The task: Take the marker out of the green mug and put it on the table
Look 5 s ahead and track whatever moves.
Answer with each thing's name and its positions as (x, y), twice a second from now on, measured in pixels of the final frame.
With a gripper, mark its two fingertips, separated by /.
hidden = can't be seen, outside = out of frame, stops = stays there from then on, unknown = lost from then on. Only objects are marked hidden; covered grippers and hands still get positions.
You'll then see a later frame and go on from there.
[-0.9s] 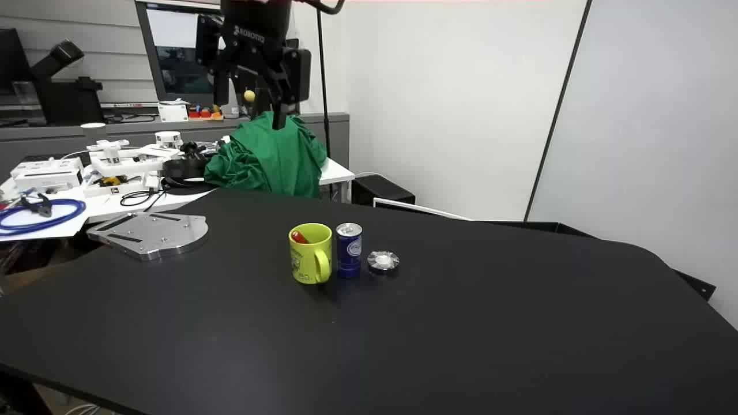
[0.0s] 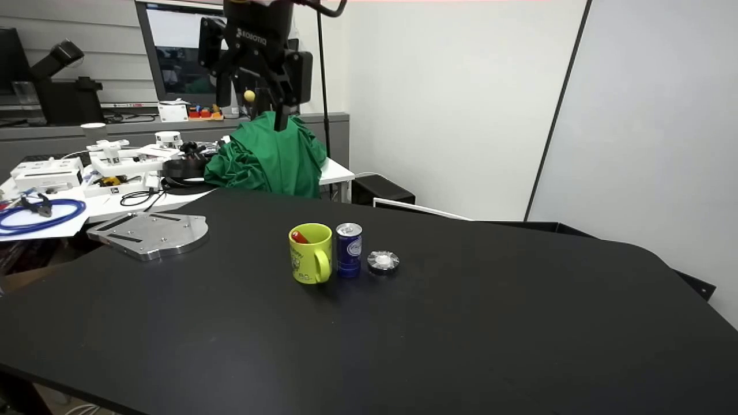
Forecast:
gripper: (280, 127)/(228, 106) (325, 128)/(281, 109) (337, 171)/(299, 153) (341, 212)/(307, 193) (303, 227)/(272, 209) (292, 233)/(262, 215) (293, 240)/(264, 223) (300, 244)/(271, 226) (298, 246)/(279, 233) (309, 241)/(285, 227) (308, 243)/(295, 235)

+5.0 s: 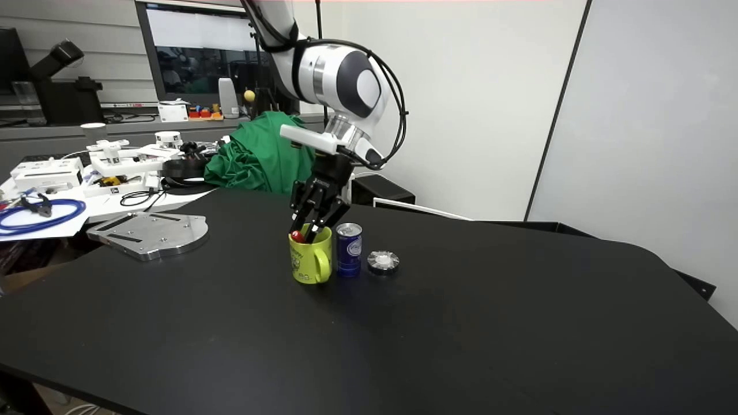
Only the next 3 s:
marker with red cap: (308, 252) (310, 251) (305, 226) (278, 188) (243, 189) (236, 231) (231, 279)
gripper: (308, 243)/(295, 235) (307, 242)/(301, 238) (302, 219)/(295, 215) (278, 167)/(270, 163) (236, 184)/(227, 181) (232, 233)/(223, 230) (231, 280)/(214, 275)

